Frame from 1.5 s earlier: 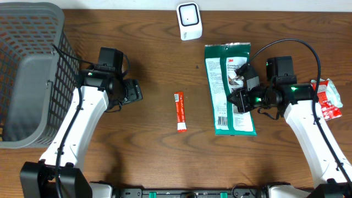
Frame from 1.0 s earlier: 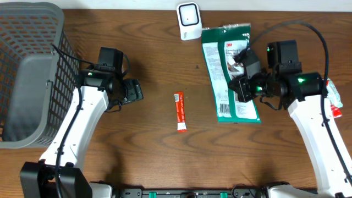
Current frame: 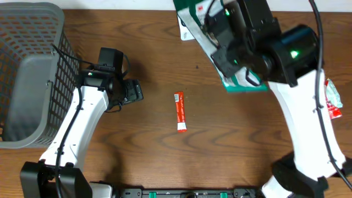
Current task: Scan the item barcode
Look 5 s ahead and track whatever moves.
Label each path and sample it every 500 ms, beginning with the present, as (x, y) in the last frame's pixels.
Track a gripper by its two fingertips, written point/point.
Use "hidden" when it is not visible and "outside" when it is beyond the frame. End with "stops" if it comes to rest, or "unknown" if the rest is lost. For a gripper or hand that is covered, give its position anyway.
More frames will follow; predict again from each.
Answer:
green 3M glove package: (219, 40) (200, 23) (181, 6) (176, 3) (175, 5) (174, 6) (202, 33) (234, 66) (250, 93) (257, 99) (257, 99)
robot's right gripper: (221, 50)/(221, 50) (192, 30)/(192, 30) outside (174, 12)/(174, 12) (171, 10)/(171, 10) (172, 14)/(172, 14) (205, 30)/(205, 30) (233, 72)/(233, 72) (250, 98)/(250, 98) (252, 103)/(275, 100) (240, 84)/(265, 81)

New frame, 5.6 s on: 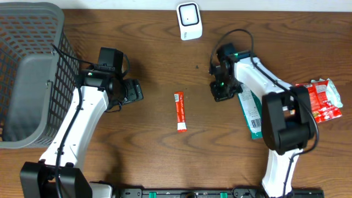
green 3M glove package: (257, 99) (271, 102) (282, 105) stops
red stick sachet: (180, 112) (180, 112) (180, 112) (180, 112) (180, 112) (180, 112) (181, 112) (184, 113) (187, 114) stops
red snack bag: (318, 102) (324, 103) (328, 104) stops
small orange packet: (296, 103) (304, 108) (310, 112) stops
robot's right gripper: (219, 100)/(219, 100) (247, 102)/(249, 102) (259, 103)/(263, 103) (226, 95)/(248, 96) (186, 94)/(201, 94) (173, 102)/(187, 98) (181, 100)/(196, 95) (192, 102)/(208, 94) (183, 104)/(192, 101) (186, 104)/(190, 104) (187, 110)/(190, 111)

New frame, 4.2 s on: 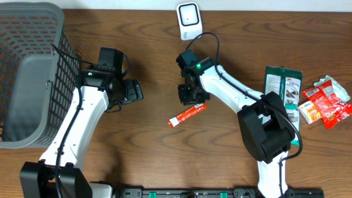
robot's right gripper: (184, 103)/(191, 102) (189, 108)/(190, 108) (185, 110)/(190, 112) (182, 109)/(195, 115) (185, 109)/(195, 114) (191, 103)/(200, 107) (192, 100)/(200, 103) (188, 93)/(204, 97) (187, 102)/(192, 104) (183, 113)/(192, 118) (181, 114)/(189, 118)

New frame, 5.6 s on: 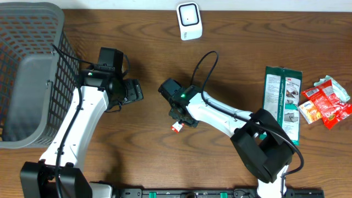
red stick sachet: (188, 115) (188, 112) (186, 104) (185, 102) (185, 102) (186, 101) (186, 101) (186, 101) (191, 95) (200, 84) (199, 78)
robot's left gripper: (119, 96)/(141, 90) (119, 96)/(141, 90) (119, 96)/(141, 90) (119, 96)/(141, 90) (119, 96)/(141, 90) (119, 96)/(141, 90) (119, 96)/(141, 90) (119, 96)/(141, 90) (119, 96)/(141, 90) (133, 93)/(154, 89) (185, 89)/(199, 97)
robot's right gripper: (181, 117)/(188, 120) (188, 114)/(189, 115) (188, 104)/(188, 104) (186, 103)/(187, 103) (184, 103)/(190, 102) (181, 108)/(191, 105) (183, 105)/(191, 103) (185, 100)/(188, 99) (188, 92)/(188, 92) (200, 83)/(200, 83) (198, 75)/(198, 75)

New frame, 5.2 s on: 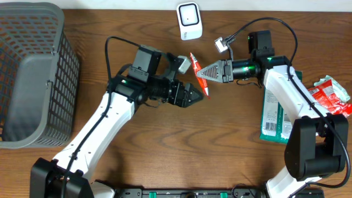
red stick sachet: (199, 75) (197, 66) (194, 62) (190, 63) (187, 78) (184, 97) hidden (202, 83) (200, 81) (191, 90) (185, 97)
robot's left gripper: (192, 89)/(205, 97) (200, 78)/(212, 87) (201, 76)/(212, 83) (201, 76)/(204, 78) (196, 84)/(198, 85) (186, 103)/(188, 105) (170, 75)/(172, 77) (196, 93)/(198, 95) (212, 90)/(214, 92) (197, 101)/(200, 101) (192, 99)/(197, 100)
robot's right gripper: (198, 74)/(198, 74) (197, 66)/(197, 66) (190, 64)/(190, 64) (189, 64)/(189, 64) (191, 60)/(193, 61) (211, 79)/(217, 82) (222, 96)/(246, 101) (222, 79)/(225, 83) (218, 71)/(218, 75) (225, 79)/(237, 85) (222, 80)/(235, 85)

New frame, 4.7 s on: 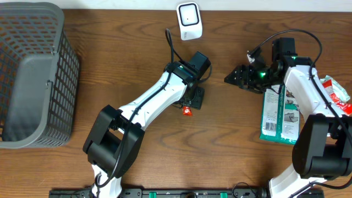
robot's left gripper: (189, 100)/(203, 104) (184, 88)/(185, 88) (187, 81)/(188, 81) (189, 86)/(189, 86) (187, 90)/(189, 90) (185, 88)/(190, 89) (138, 70)/(154, 71) (114, 76)/(137, 74) stops
robot's right gripper: (225, 79)/(239, 85) (218, 85)/(218, 85) (198, 93)/(198, 93) (185, 99)/(185, 99) (187, 105)/(187, 105) (187, 105)/(189, 105) (183, 99)/(196, 98) (175, 104)/(187, 102) (179, 107)/(185, 105) (181, 108)/(186, 107) (184, 108)/(184, 108)

